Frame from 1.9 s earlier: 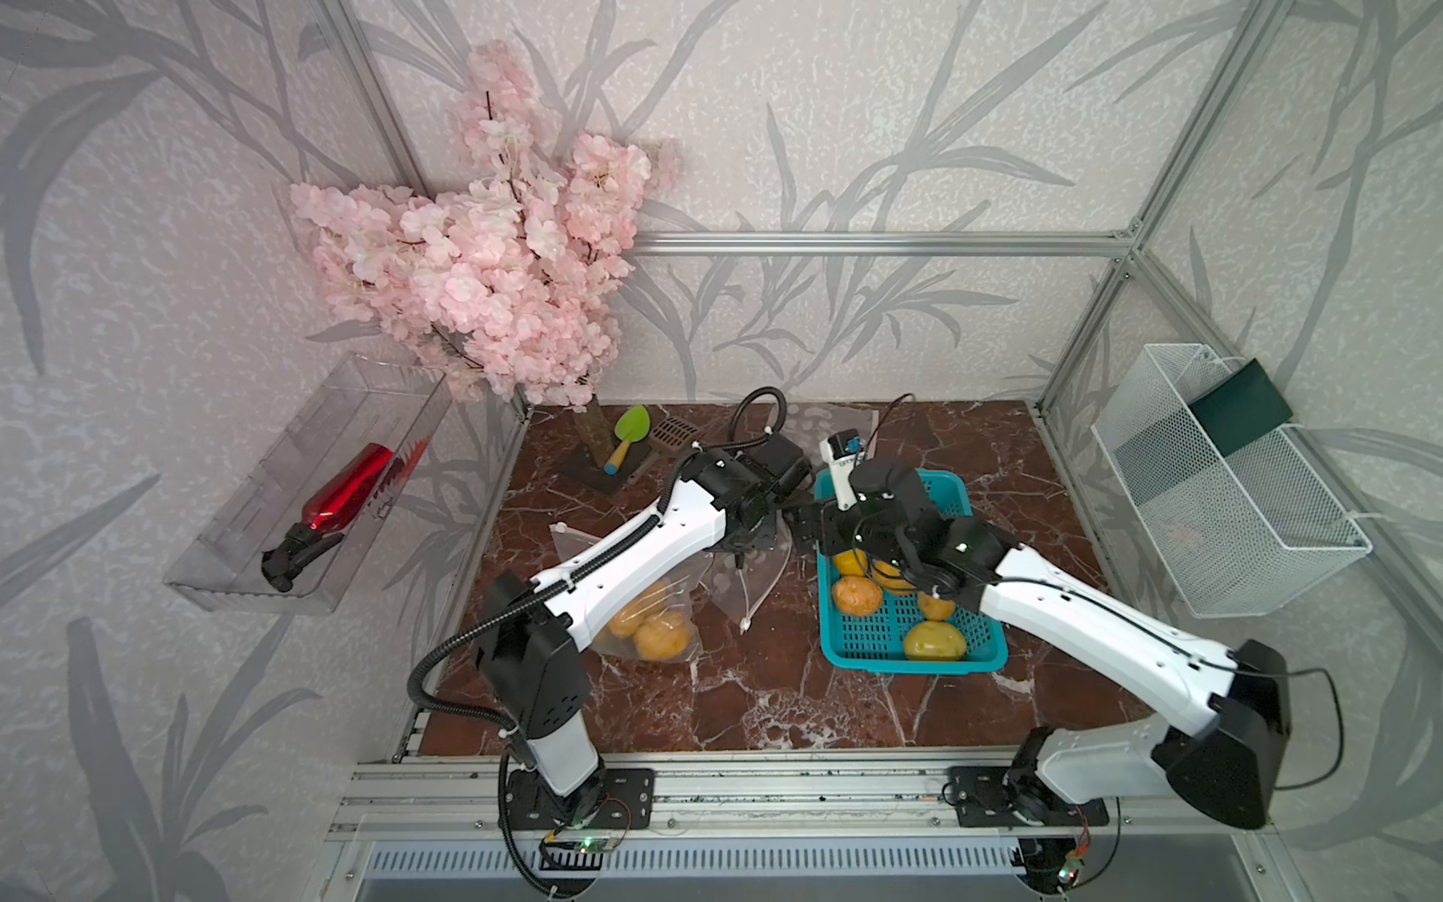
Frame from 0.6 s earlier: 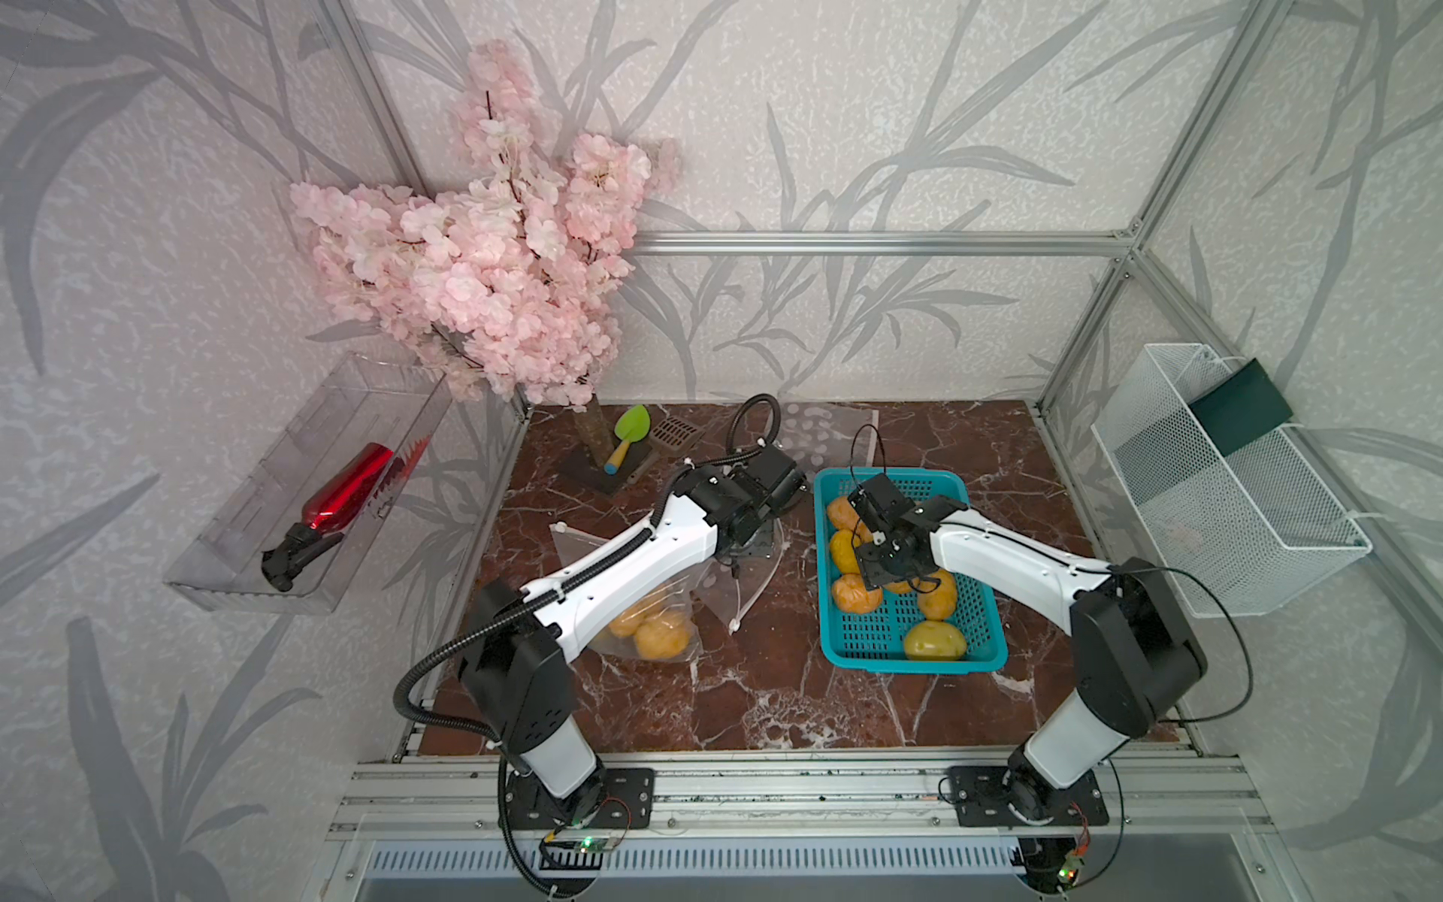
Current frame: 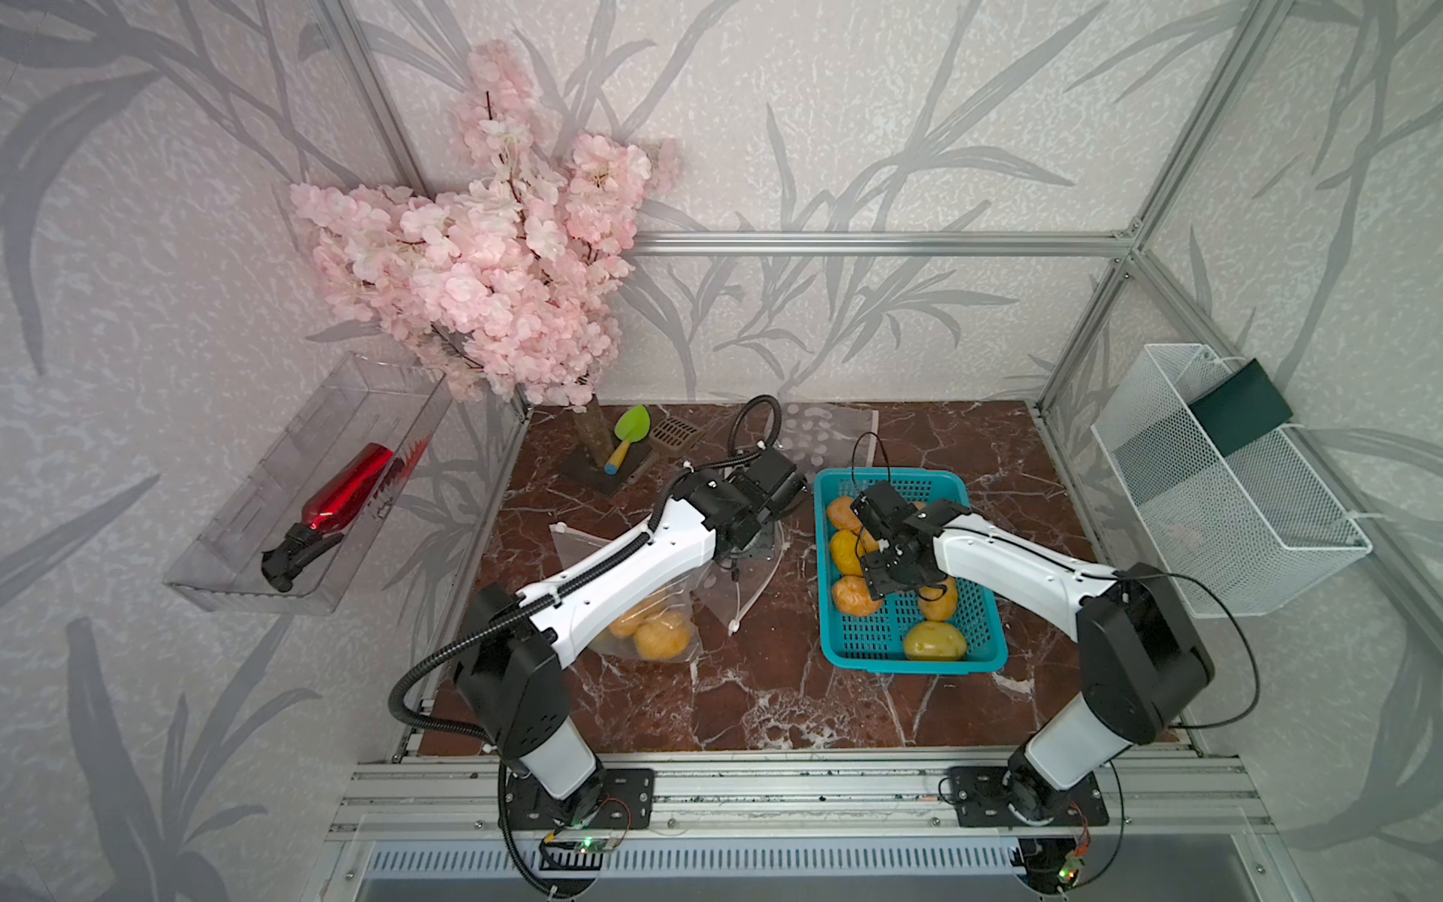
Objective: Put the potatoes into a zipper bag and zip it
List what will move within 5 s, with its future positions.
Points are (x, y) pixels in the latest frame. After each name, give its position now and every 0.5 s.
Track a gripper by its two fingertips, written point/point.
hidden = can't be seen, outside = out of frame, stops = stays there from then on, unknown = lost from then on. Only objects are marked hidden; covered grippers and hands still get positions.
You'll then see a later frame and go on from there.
golden yellow potato: (895, 573) (889, 567) (888, 566) (876, 564) (863, 561) (813, 567) (797, 557) (798, 545) (796, 558) (775, 583) (761, 584)
robot's left gripper: (737, 539)/(739, 539) (743, 541)/(745, 541) (747, 542)/(749, 542) (748, 542)/(749, 543) (759, 549)/(761, 549) (774, 549)/(775, 549) (773, 546)/(775, 546) (768, 545)/(769, 545) (771, 548)/(772, 548) (771, 549)/(772, 549) (758, 546)/(760, 546)
robot's right gripper: (877, 583)/(919, 572) (892, 570)/(911, 566) (859, 575)/(913, 561) (877, 570)/(912, 563) (858, 561)/(891, 557) (792, 565)/(809, 554) (787, 556)/(804, 543) (785, 542)/(811, 532) (790, 542)/(831, 532) (789, 545)/(835, 532) (850, 515)/(898, 516)

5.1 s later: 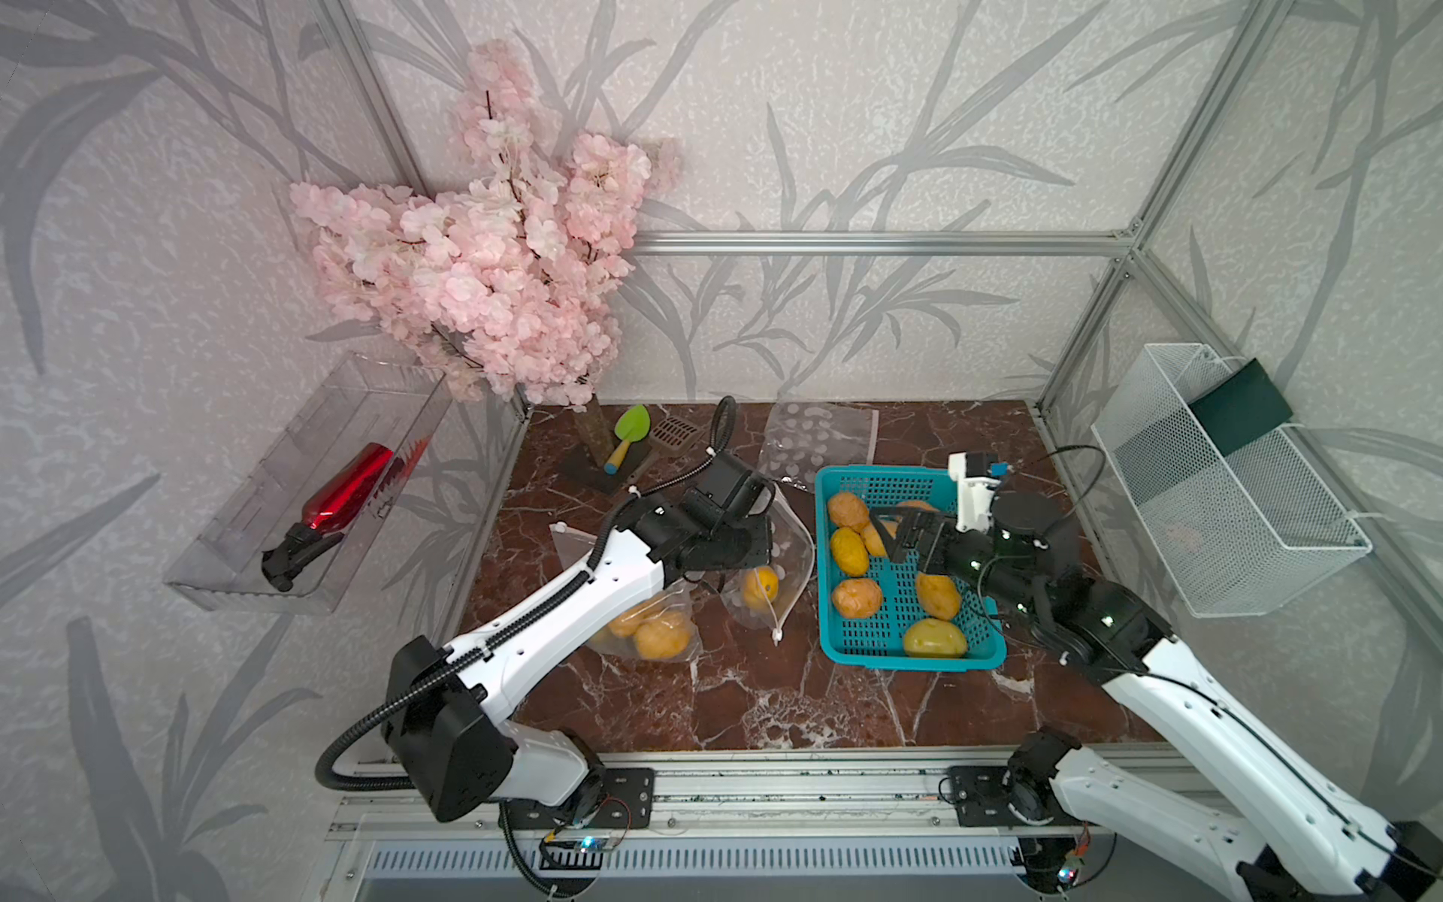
greenish yellow potato: (933, 640) (933, 640) (933, 640) (931, 640) (917, 640) (911, 636) (913, 622) (883, 599) (823, 570) (787, 561) (773, 574)
robot's right gripper: (870, 513)/(917, 520) (920, 550)/(980, 560) (921, 612)/(979, 616) (902, 637)/(965, 632) (883, 652)/(942, 646) (878, 645)/(934, 639) (877, 630)/(932, 625) (858, 615)/(911, 603) (789, 605)/(834, 578) (756, 578)/(793, 554) (767, 560)/(813, 539)

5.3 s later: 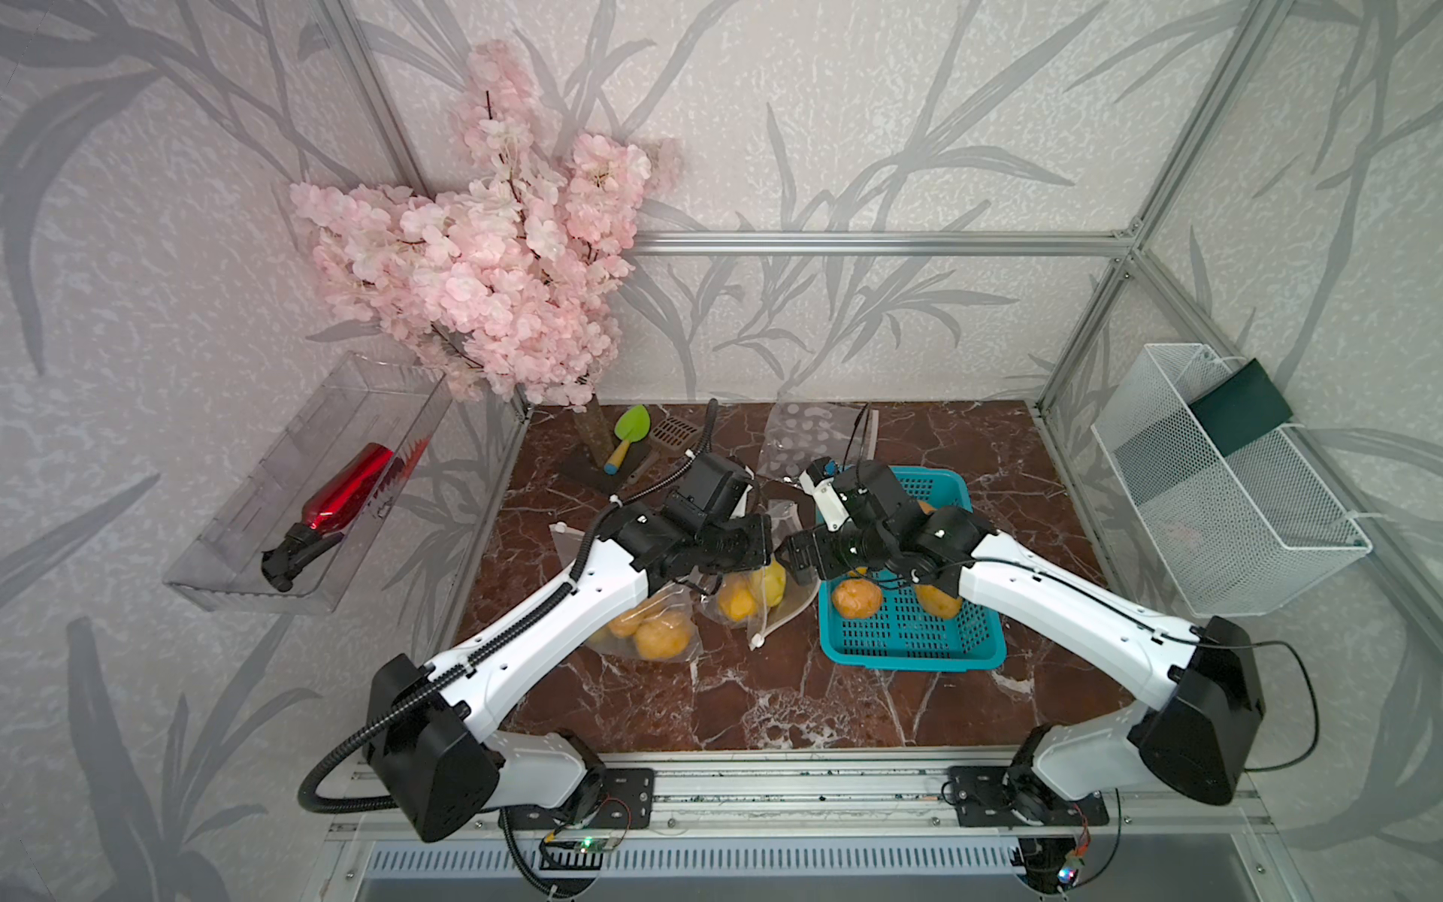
round orange potato: (857, 598) (857, 598) (857, 598) (861, 609) (870, 604) (870, 604) (875, 565) (816, 577) (785, 566) stops
robot's right gripper: (778, 555)/(828, 536) (861, 516)/(922, 505) (866, 571)/(914, 567) (843, 590)/(894, 587) (857, 622)/(908, 617) (860, 620)/(896, 616) (864, 587)/(900, 577) (805, 605)/(835, 580) (776, 590)/(809, 568) (778, 586)/(831, 555) (895, 520)/(953, 523)

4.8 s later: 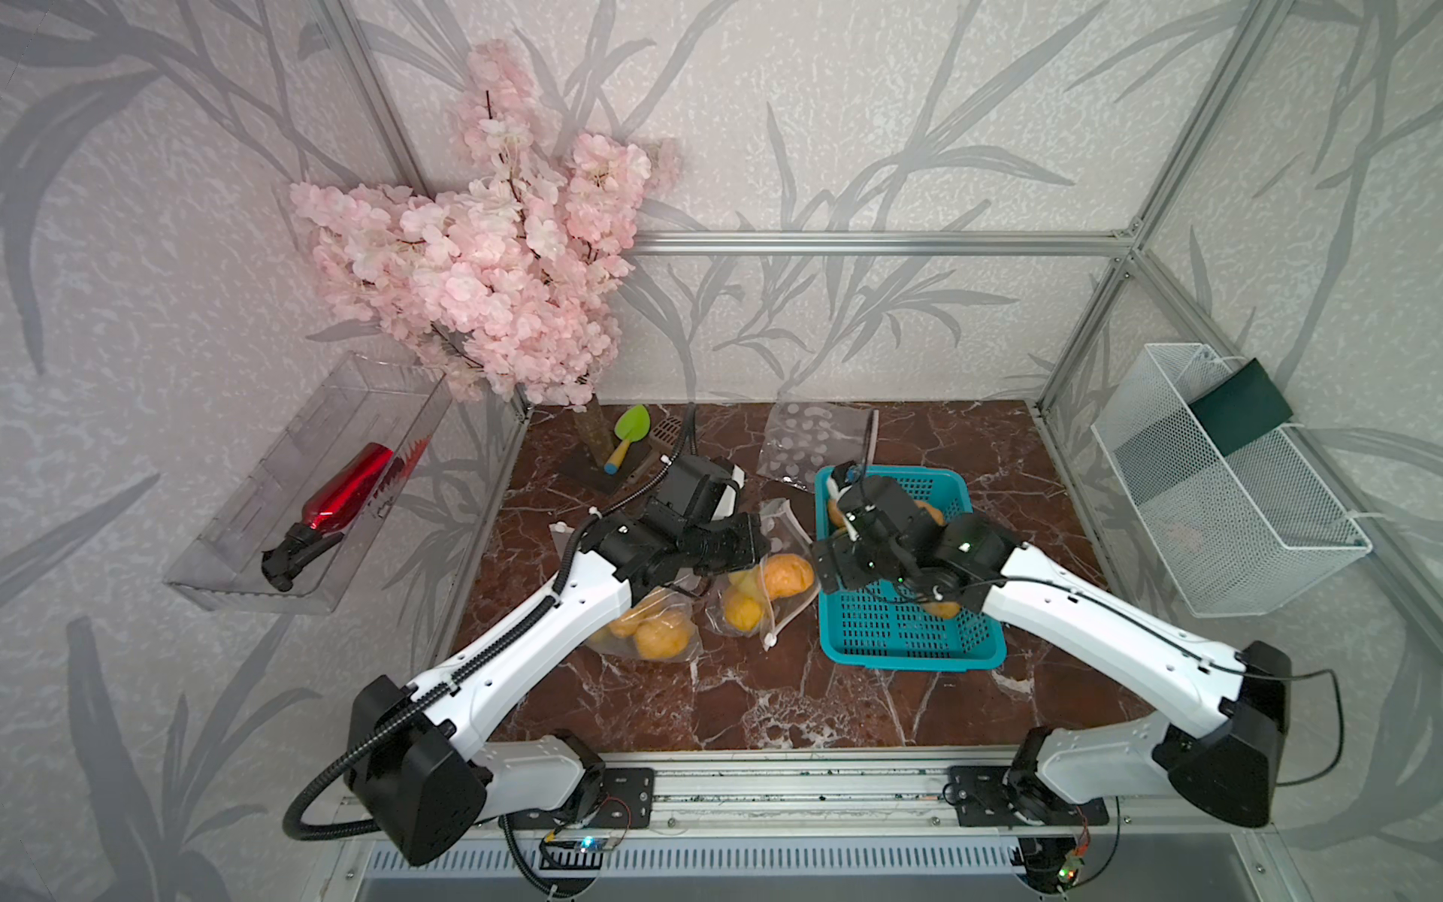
round orange potato: (785, 575) (783, 575) (778, 572) (776, 571) (777, 572) (778, 575) (775, 575) (755, 575) (752, 573) (759, 572) (767, 571)
oval amber potato: (938, 595) (938, 595) (932, 598) (922, 596) (894, 582) (848, 566) (775, 563) (787, 541) (789, 546) (795, 562) (796, 575)
robot's right gripper: (813, 556)/(872, 533) (896, 560)/(947, 562) (904, 578)/(959, 577) (898, 594)/(938, 592) (888, 575)/(921, 577) (836, 576)/(860, 562) (758, 582)/(784, 564) (766, 557)/(796, 542) (760, 563)/(808, 539) (791, 540)/(846, 522) (821, 567)/(866, 562)

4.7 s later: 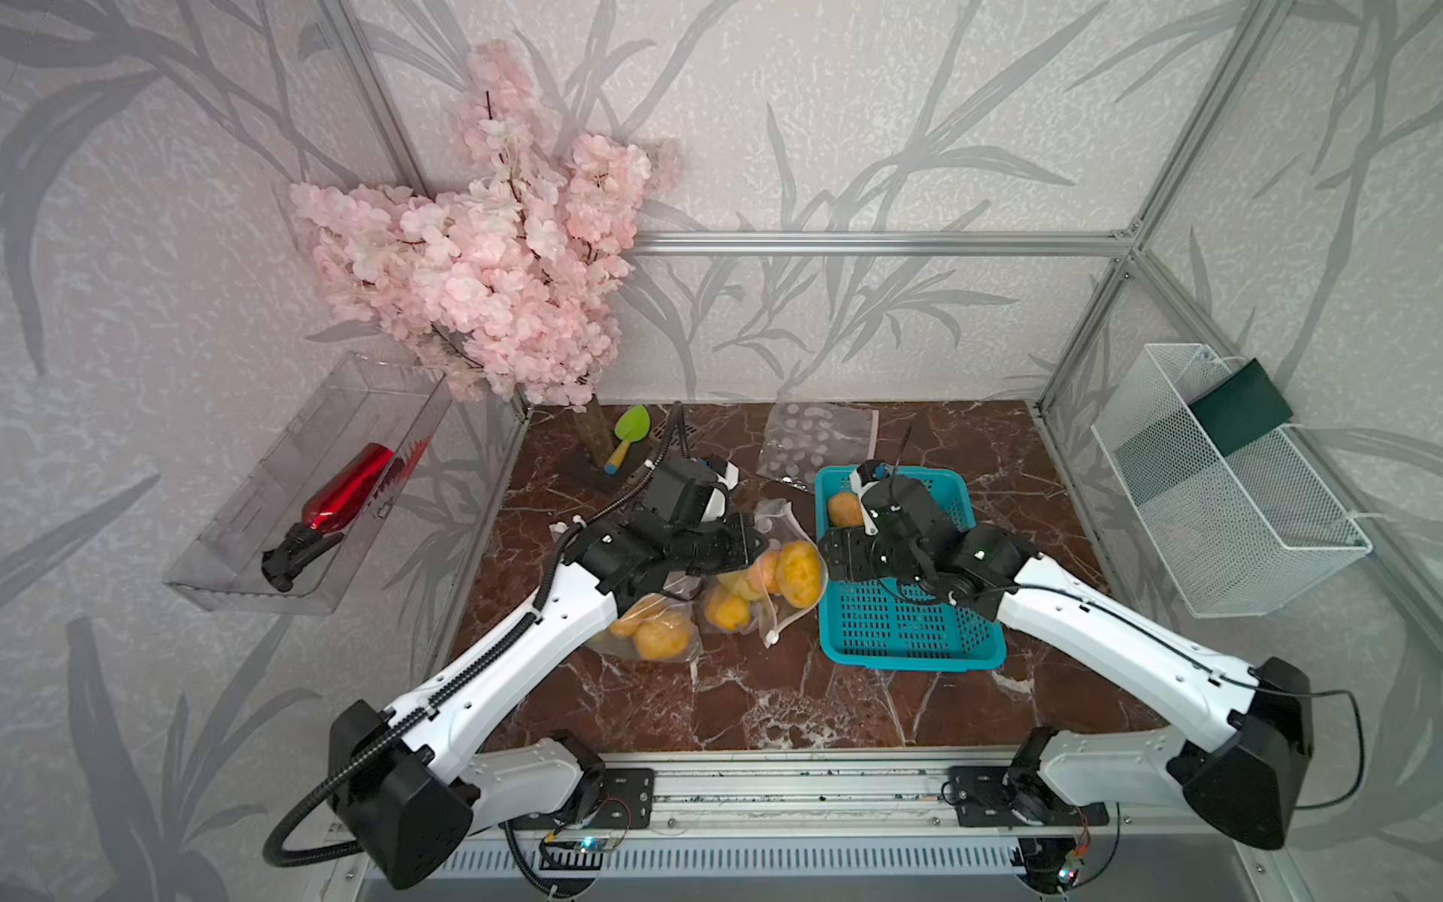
clear zipper bag: (762, 577) (759, 579) (772, 561) (776, 545) (760, 543) (744, 540) (735, 539) (734, 540) stops
golden yellow potato: (726, 609) (723, 609) (756, 598) (779, 589) (768, 589) (757, 589) (752, 588) (755, 587) (758, 586) (762, 589) (764, 598)
greenish yellow potato: (740, 584) (738, 586) (759, 578) (767, 570) (753, 569) (739, 567) (730, 566) (729, 567) (728, 568) (733, 571) (742, 577)
round orange potato: (767, 571) (767, 572) (773, 552) (771, 533) (754, 529) (736, 526) (725, 524) (722, 527) stops
oval amber potato: (798, 573) (795, 578) (791, 564) (781, 556) (766, 554) (751, 552) (741, 550) (739, 550) (737, 550) (737, 555) (744, 564)
robot's left gripper: (768, 545)/(769, 545) (767, 546)/(768, 546) (768, 547)/(769, 547) (761, 539)/(763, 538) (723, 523)/(724, 523) (707, 523)/(708, 522) (705, 525)/(707, 524) (705, 526)/(707, 526) (707, 531)/(709, 530) (688, 545)/(717, 528) (711, 564)/(746, 549)
robot's right gripper: (819, 546)/(869, 539) (816, 571)/(858, 567) (836, 560)/(839, 560) (815, 537)/(817, 536) (797, 582)/(845, 549) (768, 616)/(798, 574) (757, 582)/(779, 555) (762, 577)/(779, 558) (770, 569)/(772, 568) stops

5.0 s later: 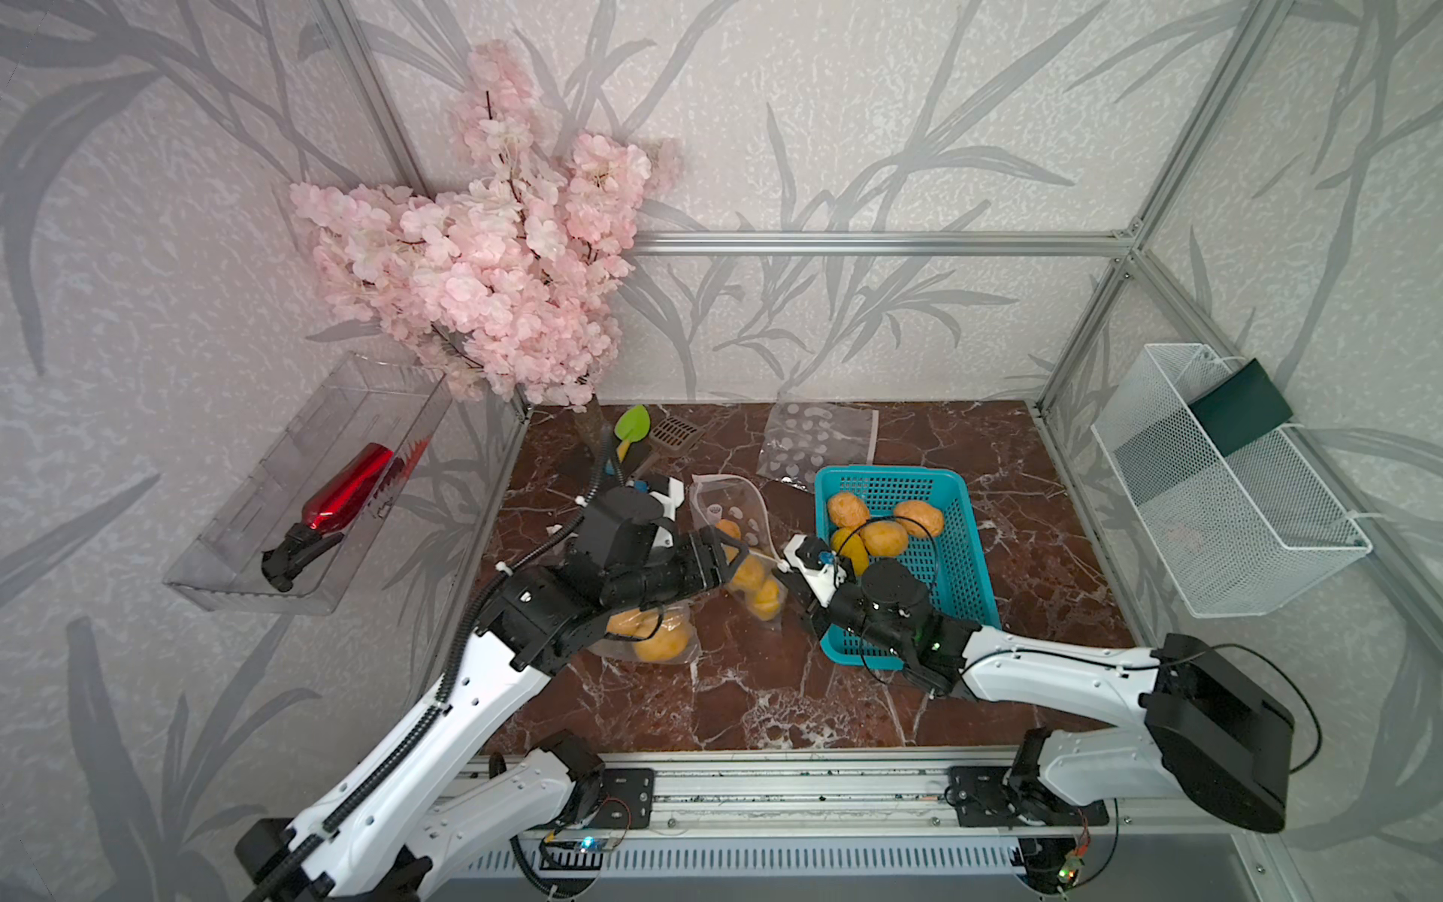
robot's left gripper: (711, 564)/(746, 549) (744, 573)/(778, 559) (762, 577)/(786, 567) (778, 575)/(787, 572) (780, 577)/(791, 573) (785, 576)/(786, 575) (777, 586)/(790, 581) (777, 588)/(789, 583) (781, 588)/(786, 586) (772, 575)/(776, 573) (737, 548)/(741, 546)

